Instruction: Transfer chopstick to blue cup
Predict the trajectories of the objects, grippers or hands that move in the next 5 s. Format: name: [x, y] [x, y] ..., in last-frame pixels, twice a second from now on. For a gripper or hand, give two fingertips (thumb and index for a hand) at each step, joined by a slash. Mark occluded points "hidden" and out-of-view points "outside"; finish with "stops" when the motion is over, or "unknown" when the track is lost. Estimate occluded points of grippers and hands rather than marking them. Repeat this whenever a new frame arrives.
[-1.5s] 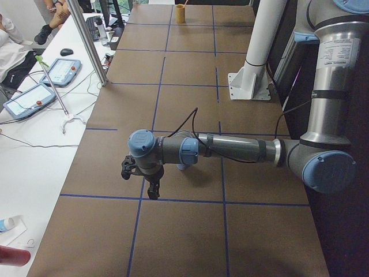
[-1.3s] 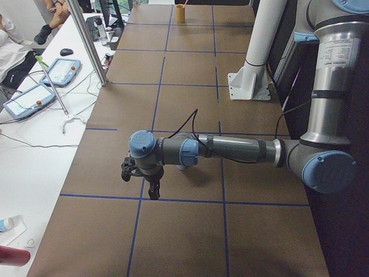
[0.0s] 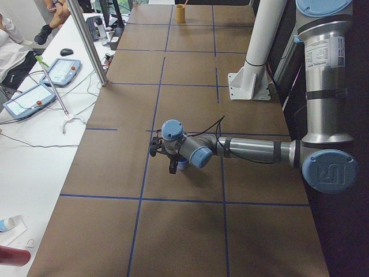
blue cup: [182, 160] [182, 160] hidden hidden hidden [185, 77] stops
robot's left gripper: [175, 171]/[178, 154] [181, 172]/[184, 156] [183, 166]/[184, 160] [173, 128]/[173, 128] [178, 82]/[178, 81] [187, 79]/[187, 78] [191, 81]/[190, 80] [190, 79]/[189, 72] [186, 76]/[184, 65] stops

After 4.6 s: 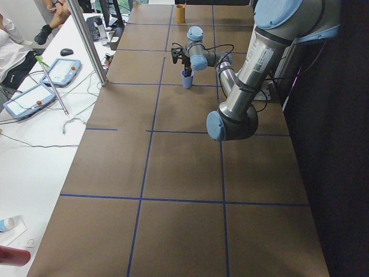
pink chopstick: [184, 6] [184, 6] [184, 6] [179, 7] [178, 6] [177, 5] [177, 10] hidden hidden hidden hidden
robot's left gripper: [186, 77]/[183, 65] [186, 77]/[183, 65] [186, 77]/[183, 65] [186, 77]/[183, 65] [186, 77]/[183, 64] [183, 78]/[181, 65] [175, 86]/[174, 73] [173, 90]/[172, 77] stops
robot's right gripper: [187, 3]/outside [187, 4]/[186, 1] [188, 4]/[188, 3] outside outside outside outside [188, 18]/[189, 18] [190, 38]/[191, 38] [195, 45]/[196, 45] [192, 53]/[193, 52]

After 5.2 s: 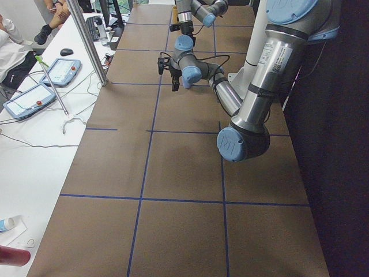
seated person's hand: [3, 27]/[5, 31] [3, 27]/[5, 31] [3, 27]/[5, 31] [3, 27]/[5, 31] [3, 27]/[5, 31] [3, 27]/[5, 31] [3, 27]/[5, 31] [3, 27]/[5, 31] [4, 28]/[6, 32] [5, 35]/[7, 39] [6, 43]/[9, 46]
robot's left gripper: [174, 91]/[173, 78] [173, 91]/[173, 78] [173, 104]/[174, 91] [167, 128]/[172, 115] [151, 164]/[160, 149] [152, 182]/[160, 163] [156, 187]/[163, 168] [162, 192]/[168, 172] [162, 193]/[169, 173] stops
robot's right gripper: [191, 56]/[191, 56] [187, 57]/[191, 55] [176, 35]/[184, 34] [175, 17]/[179, 16] [184, 8]/[184, 4] [193, 2]/outside stops

